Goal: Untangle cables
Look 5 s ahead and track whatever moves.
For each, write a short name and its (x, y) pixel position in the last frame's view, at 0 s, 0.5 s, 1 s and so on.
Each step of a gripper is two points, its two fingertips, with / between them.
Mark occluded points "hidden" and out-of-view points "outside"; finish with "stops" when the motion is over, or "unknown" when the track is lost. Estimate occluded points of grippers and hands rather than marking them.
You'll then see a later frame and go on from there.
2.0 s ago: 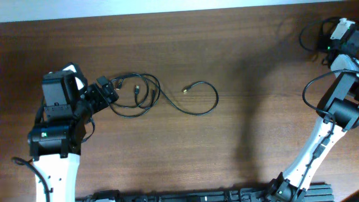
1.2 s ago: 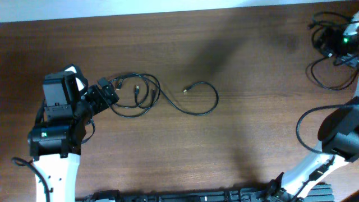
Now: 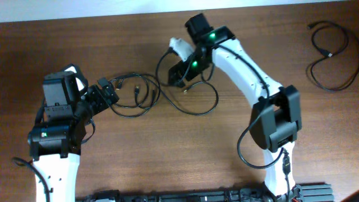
long black cable: (173, 95) (173, 95) (173, 95) (172, 93) (175, 81) (173, 69) (167, 64) (169, 63) (172, 65) (177, 74) (183, 83)
thin black cable: (135, 97) (135, 97) (135, 97) (135, 98) (156, 92) (168, 84) (167, 82) (167, 85) (165, 87) (153, 85) (140, 82)
robot's left gripper: (84, 100)/(111, 85) (84, 100)/(111, 85) (84, 100)/(111, 85) (84, 100)/(111, 85) (84, 100)/(111, 85) (84, 101)/(111, 85) (110, 88)/(135, 79) (148, 85)/(158, 79) (141, 98)/(141, 98) (116, 105)/(116, 105) (110, 77)/(110, 77)
robot's right gripper: (169, 84)/(184, 71) (162, 89)/(174, 74) (162, 102)/(169, 91) (159, 100)/(159, 100) (174, 57)/(174, 57) (171, 56)/(171, 56) (158, 35)/(158, 34) (156, 39)/(156, 39) (194, 0)/outside (239, 14)/(249, 10) (149, 79)/(163, 72)

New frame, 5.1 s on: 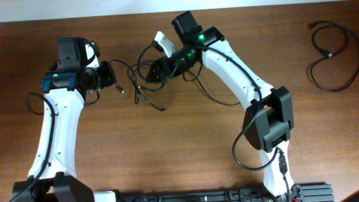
long black cable: (184, 85) (177, 85) (173, 84) (184, 82) (208, 74) (231, 67) (226, 101) (221, 119) (220, 122) (220, 123) (248, 114)
thin black cable: (138, 82) (116, 83) (107, 88) (114, 94) (109, 94) (104, 94) (103, 95) (99, 106) (96, 113) stops
robot's left gripper: (111, 75)/(111, 75) (102, 70)/(102, 70) (78, 79)/(78, 79) (92, 88)/(92, 88) (93, 90)/(93, 90) (70, 97)/(70, 97) (70, 100)/(70, 100) (69, 101)/(71, 99) (73, 99)/(74, 99) (76, 100)/(76, 100) (76, 101)/(76, 101)
robot's right gripper: (146, 82)/(159, 76) (144, 91)/(150, 87) (200, 78)/(205, 79) (128, 83)/(136, 83) (126, 91)/(134, 89) (235, 4)/(235, 4) (211, 91)/(216, 91) (216, 86)/(240, 95) (193, 93)/(211, 90) (199, 119)/(218, 115) (221, 107)/(222, 107)

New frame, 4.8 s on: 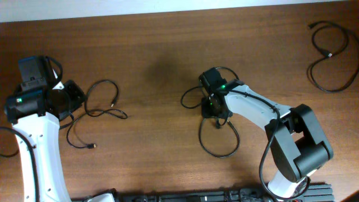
long black cable: (220, 121) (289, 103) (316, 121) (343, 139) (346, 131) (345, 128) (342, 126) (338, 127) stops
robot's left gripper: (76, 100)/(76, 100) (76, 101)/(76, 101) (76, 101)/(76, 101) (76, 101)/(77, 100) (75, 100)/(77, 98) (74, 100)/(77, 98) (76, 94)/(76, 94) (75, 91)/(75, 91) (57, 85)/(79, 62) (76, 88)/(96, 68) (126, 109)/(137, 89)
robot's right gripper: (206, 113)/(215, 114) (289, 87)/(289, 87) (301, 87)/(301, 87) outside (347, 119)/(355, 133) outside (337, 123)/(337, 123) (335, 104)/(335, 104) (194, 53)/(216, 52) (206, 54)/(228, 56) (238, 69)/(259, 77)

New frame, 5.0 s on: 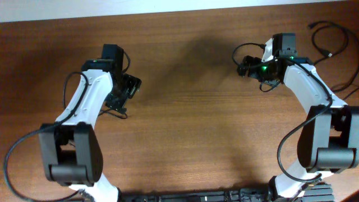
thin black cable: (96, 113) (127, 103) (157, 93) (170, 89) (171, 91) (171, 91) (172, 91) (172, 91) (195, 73) (245, 39) (267, 44)
robot's left gripper: (126, 109)/(137, 89) (86, 116)/(99, 91) (127, 103)/(127, 103) (146, 102)/(172, 97) (74, 90)/(106, 79) (12, 178)/(53, 148) (8, 195)/(48, 165) outside outside outside outside
robot's right gripper: (238, 69)/(259, 77) (236, 72)/(257, 80) (236, 73)/(257, 81) (236, 74)/(257, 83) (168, 96)/(188, 87) (161, 92)/(182, 83) (156, 98)/(177, 88) (156, 97)/(177, 87) (168, 90)/(170, 89) (252, 25)/(253, 25) (268, 37)/(268, 37)

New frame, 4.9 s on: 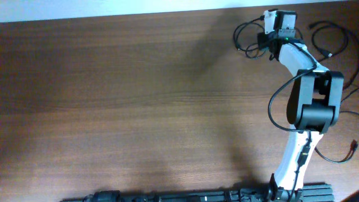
robot's right gripper: (265, 36)/(266, 36) (261, 37)/(286, 34) outside (279, 17)/(319, 0) (300, 42)/(355, 20) (339, 115)/outside outside outside (275, 113)/(323, 103) (249, 110)/(280, 101) (254, 110)/(284, 107)

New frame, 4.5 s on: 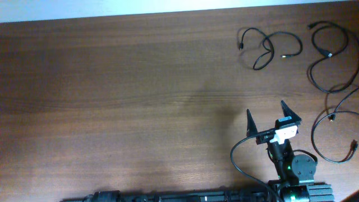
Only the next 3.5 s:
robot's left gripper: outside outside outside (45, 177)/(76, 157) (90, 120)/(121, 117) stops
robot's right gripper: (249, 110)/(280, 101) (254, 110)/(284, 107) stops

